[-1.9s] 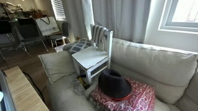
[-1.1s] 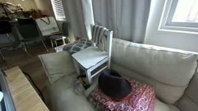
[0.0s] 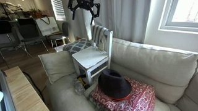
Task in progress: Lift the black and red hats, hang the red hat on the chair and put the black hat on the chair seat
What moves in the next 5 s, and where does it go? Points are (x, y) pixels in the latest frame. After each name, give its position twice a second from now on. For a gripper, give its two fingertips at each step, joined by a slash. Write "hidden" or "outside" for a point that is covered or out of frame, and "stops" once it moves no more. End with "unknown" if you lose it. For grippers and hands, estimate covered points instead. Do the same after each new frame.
gripper: (91, 24)/(75, 20) (91, 24)/(75, 20) (96, 39)/(82, 37) (107, 55)/(95, 57) (107, 54)/(95, 57) (105, 61)/(94, 63) (107, 67)/(97, 70) (110, 71)/(100, 74) (111, 74)/(102, 77) (110, 76)/(106, 77) (111, 77)/(110, 77)

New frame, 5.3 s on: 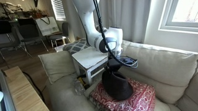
black hat: (117, 85) (121, 79) (124, 71) (123, 57) (123, 44) (115, 37) (111, 37) (108, 39) (108, 41) (110, 41) (110, 41)
red hat: hidden hidden hidden (122, 57) (122, 44) hidden hidden hidden hidden (110, 41) (110, 41)
gripper: (112, 75)/(111, 75) (119, 69)/(118, 69) (123, 63)/(122, 63) (123, 50)/(122, 50) (124, 39)/(123, 39) (116, 32)/(115, 32) (110, 33)/(109, 33) (108, 34)/(107, 35) (109, 37)/(104, 38) (112, 40)/(101, 41) (113, 39)/(101, 39)

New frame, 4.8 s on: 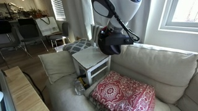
gripper: (113, 41)/(102, 41) (113, 34)/(102, 33) (113, 34)/(101, 33) (118, 24)/(105, 22) (112, 24)/(101, 19) (109, 25)/(98, 20) (107, 27)/(97, 22) (108, 28)/(99, 23) (107, 28)/(102, 25) (107, 28)/(104, 26) (107, 28)/(103, 26)

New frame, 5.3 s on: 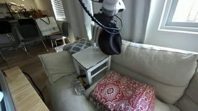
black hat: (110, 41) (110, 41) (110, 41) (111, 40) (114, 41) (118, 41) (124, 42) (132, 44) (127, 49) (116, 52) (111, 50)
gripper: (108, 29)/(101, 25) (107, 29)/(102, 26) (105, 28)/(105, 28) (107, 28)/(107, 28) (111, 28)/(111, 28) (114, 28)/(113, 28) (119, 29)/(119, 29) (125, 29)/(124, 29) (122, 33)/(121, 33) (107, 32)/(106, 32) (106, 32)/(106, 32)

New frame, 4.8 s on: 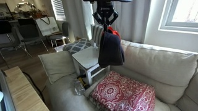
black hat: (111, 50) (110, 51) (96, 56) (89, 56) (86, 55) (86, 52) (85, 49) (84, 49) (85, 50) (86, 54) (86, 54)
gripper: (106, 32)/(106, 31) (105, 32)/(104, 32) (91, 38)/(91, 38) (81, 39)/(81, 39) (78, 39)/(78, 39) (77, 40)/(76, 40) (74, 40)/(74, 40) (74, 41)/(73, 41) (74, 41)/(72, 41) (76, 39)/(69, 39) (79, 33)/(69, 30)

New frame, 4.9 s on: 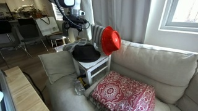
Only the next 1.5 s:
gripper: (79, 35)/(69, 34) (83, 22)/(72, 18) (93, 4)/outside outside

